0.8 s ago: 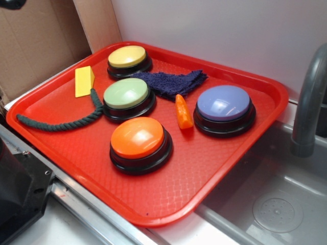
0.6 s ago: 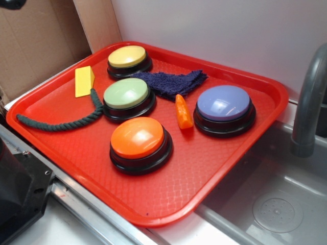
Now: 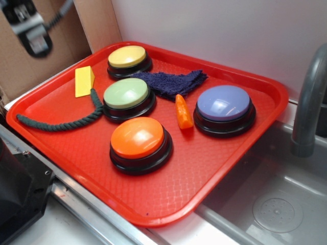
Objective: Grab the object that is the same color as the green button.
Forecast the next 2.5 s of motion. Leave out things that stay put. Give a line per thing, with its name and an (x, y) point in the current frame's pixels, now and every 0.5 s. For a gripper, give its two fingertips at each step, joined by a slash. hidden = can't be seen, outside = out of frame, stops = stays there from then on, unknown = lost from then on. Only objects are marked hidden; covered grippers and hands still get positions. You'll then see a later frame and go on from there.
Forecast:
robot's right gripper: (35, 37)/(48, 53) (69, 85)/(75, 107) (76, 112)/(84, 134) (84, 116)/(88, 136) (86, 118)/(88, 130) (86, 120)/(88, 127)

